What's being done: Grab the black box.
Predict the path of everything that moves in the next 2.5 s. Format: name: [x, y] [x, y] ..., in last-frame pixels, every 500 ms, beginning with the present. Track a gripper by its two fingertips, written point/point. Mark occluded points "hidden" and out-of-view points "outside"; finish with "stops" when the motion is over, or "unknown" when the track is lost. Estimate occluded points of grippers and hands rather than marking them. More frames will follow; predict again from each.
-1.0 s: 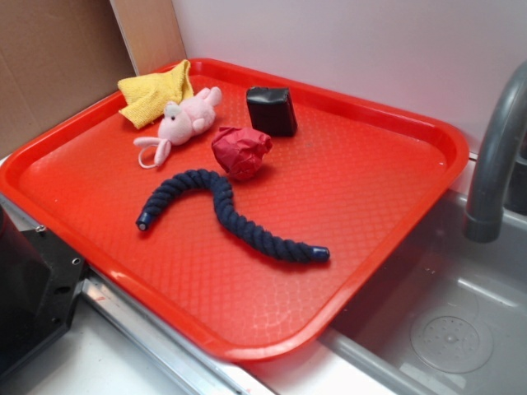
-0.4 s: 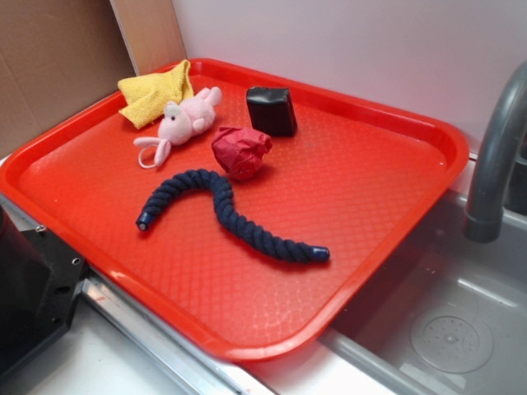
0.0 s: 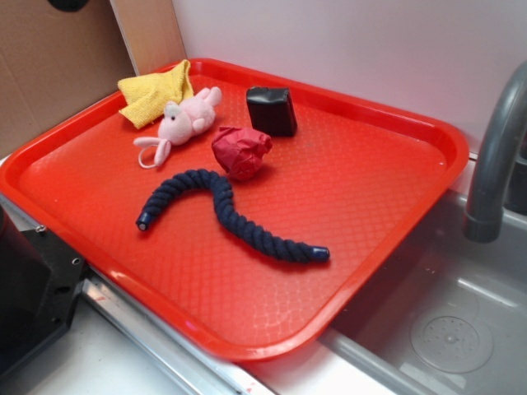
crumpled red paper ball: [241, 152] [241, 152] [241, 152] [241, 152] [241, 152] [225, 152]
robot's right gripper: outside outside outside/[181, 28] [243, 39]/[238, 75] [259, 83]/[253, 118] [269, 107]/[263, 139]

